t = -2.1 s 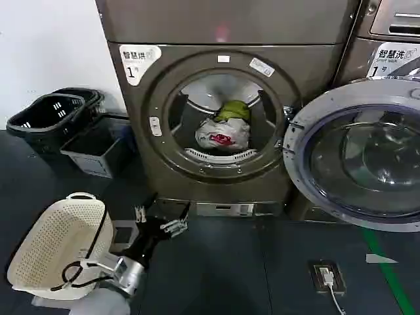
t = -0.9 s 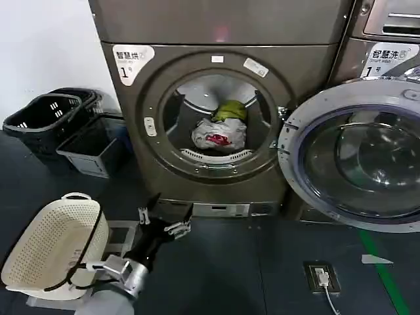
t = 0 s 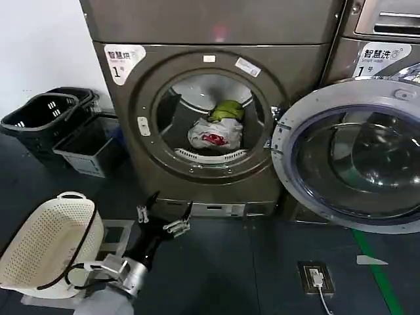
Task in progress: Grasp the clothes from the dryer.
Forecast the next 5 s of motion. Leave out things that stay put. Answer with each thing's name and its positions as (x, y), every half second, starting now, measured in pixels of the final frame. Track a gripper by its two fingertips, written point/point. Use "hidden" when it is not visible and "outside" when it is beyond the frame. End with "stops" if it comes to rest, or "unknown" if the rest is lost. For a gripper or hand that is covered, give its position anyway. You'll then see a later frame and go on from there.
white garment with red print: (215, 135) (211, 135) (206, 135) (200, 135) (198, 135) (198, 135) (199, 136) (197, 138) (196, 142) (196, 146) (196, 150)
robot's left gripper: (163, 197)/(188, 205) (165, 196)/(189, 205) (165, 197)/(189, 205) (164, 197)/(189, 205) (163, 198)/(187, 206) (156, 196)/(181, 202) (158, 195)/(183, 201) (153, 195)/(178, 200) (148, 198)/(173, 203) (150, 199)/(175, 204) (151, 199)/(176, 203)

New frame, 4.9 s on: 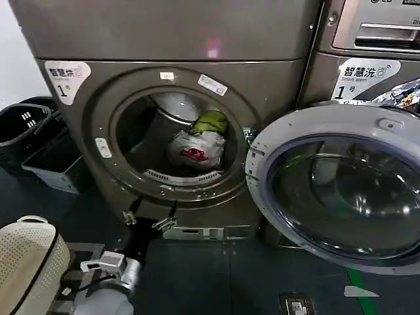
white garment with red print: (196, 149) (195, 154) (194, 159) (194, 163) (192, 169) (191, 176) (188, 182) stops
robot's left gripper: (151, 199)/(176, 204) (152, 198)/(177, 203) (153, 198)/(178, 203) (155, 198)/(180, 203) (155, 197)/(180, 203) (154, 196)/(179, 202) (143, 188)/(169, 195) (146, 176)/(167, 190) (169, 160)/(179, 178) (191, 163)/(193, 183) (200, 162)/(198, 181)

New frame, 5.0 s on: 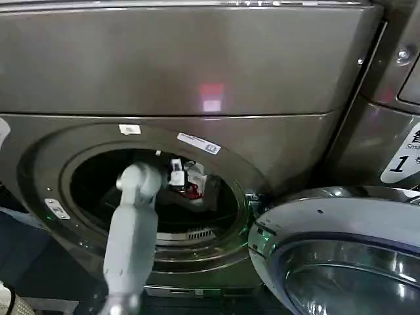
robot's left gripper: (200, 162)/(198, 181) (202, 166)/(200, 184) (194, 169)/(193, 186) (196, 168)/(195, 185) (200, 176)/(200, 192) (195, 182)/(197, 198) (195, 188)/(196, 198) (193, 192)/(194, 198) (195, 193)/(195, 193) (197, 187)/(197, 187) (197, 167)/(197, 167)

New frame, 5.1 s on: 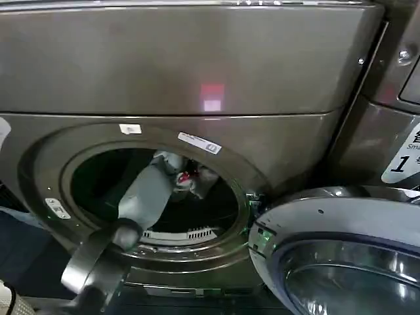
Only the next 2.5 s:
white garment with red print: (190, 177) (192, 173) (191, 172) (183, 180) (173, 188) (171, 192)
robot's left gripper: (196, 162)/(196, 162) (197, 145)/(197, 145) (190, 143)/(190, 143) (175, 157)/(175, 157) (164, 181)/(164, 181) (163, 189)/(163, 189)

